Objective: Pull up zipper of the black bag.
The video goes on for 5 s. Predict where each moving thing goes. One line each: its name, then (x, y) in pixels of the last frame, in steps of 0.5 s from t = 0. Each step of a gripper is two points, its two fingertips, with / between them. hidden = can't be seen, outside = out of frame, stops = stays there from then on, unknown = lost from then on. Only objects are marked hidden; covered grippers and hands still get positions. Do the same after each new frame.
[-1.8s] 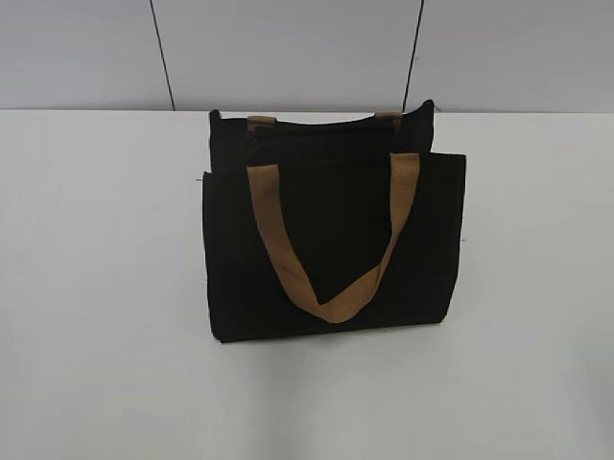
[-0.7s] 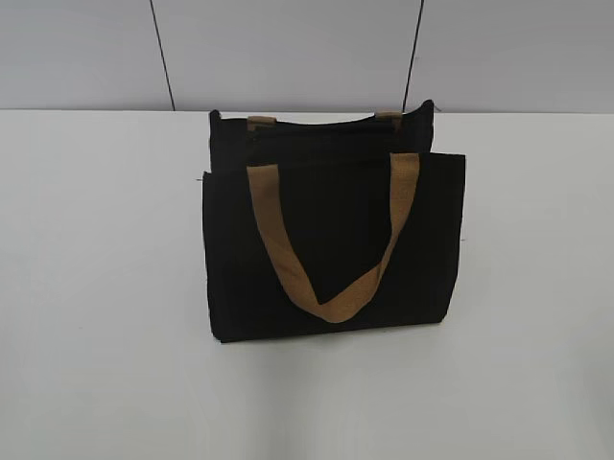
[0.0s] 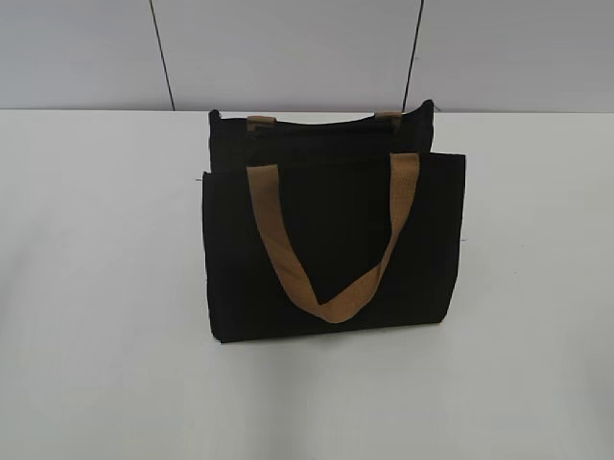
metal zipper pull with ring: hidden hidden hidden hidden hidden (188, 135) (195, 138) (206, 143) stops
robot's left gripper: outside outside (146, 201)/(163, 220) (211, 218)/(222, 239) (245, 242)/(247, 245) (233, 203)/(234, 204) (189, 141)/(190, 142) (174, 134)/(175, 135) (172, 128)/(173, 129) (173, 109)/(174, 110) (173, 102)/(174, 103)
robot's right gripper: outside outside outside outside outside outside outside outside outside (547, 139)/outside (221, 140)/(283, 139)

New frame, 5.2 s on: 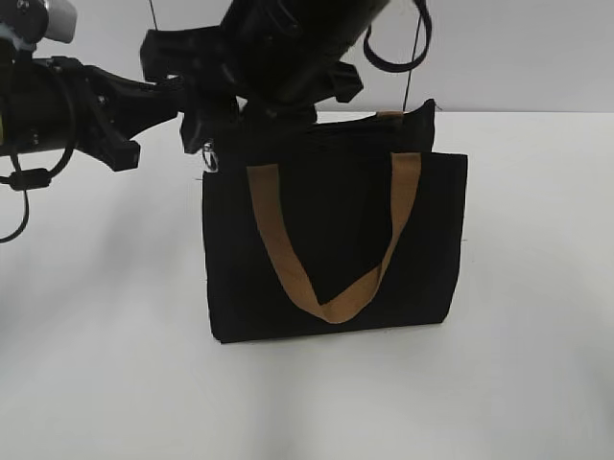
metal zipper pull with ring: (209, 147) (210, 148) hidden hidden hidden hidden hidden (246, 129) (288, 135) (371, 128) (412, 118)
robot's left gripper: (173, 101)/(174, 102) (174, 101)/(175, 102) (178, 96)/(179, 97) (176, 66)/(177, 67) (178, 62)/(179, 62) (183, 89)/(184, 90) (175, 164)/(176, 165) (157, 177)/(158, 177) (146, 177)/(147, 177) (113, 168)/(114, 169) (115, 169)/(119, 170)
robot's right gripper: (188, 141)/(233, 142) (186, 159)/(222, 159) (191, 160)/(219, 161) (193, 157)/(222, 158) (197, 155)/(216, 157) (209, 148)/(209, 148) (227, 146)/(227, 146) (251, 122)/(251, 122) (289, 121)/(289, 121) (379, 135)/(379, 135) (431, 102)/(435, 100)

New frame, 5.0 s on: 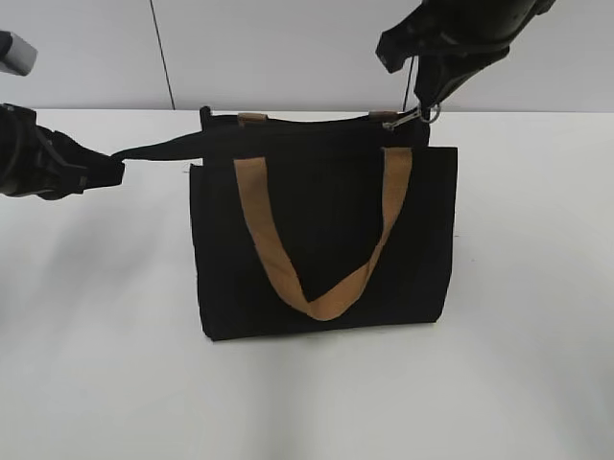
metal zipper pull with ring: (413, 116) (394, 142) stops
robot's left gripper: (116, 169)/(118, 170) (95, 161)/(135, 168) (54, 57)/(106, 66) (2, 155)/(56, 178) outside/(26, 207) outside stops
robot's right gripper: (432, 102)/(433, 101) (419, 84)/(470, 57) (527, 50)/(586, 16) outside outside outside stops

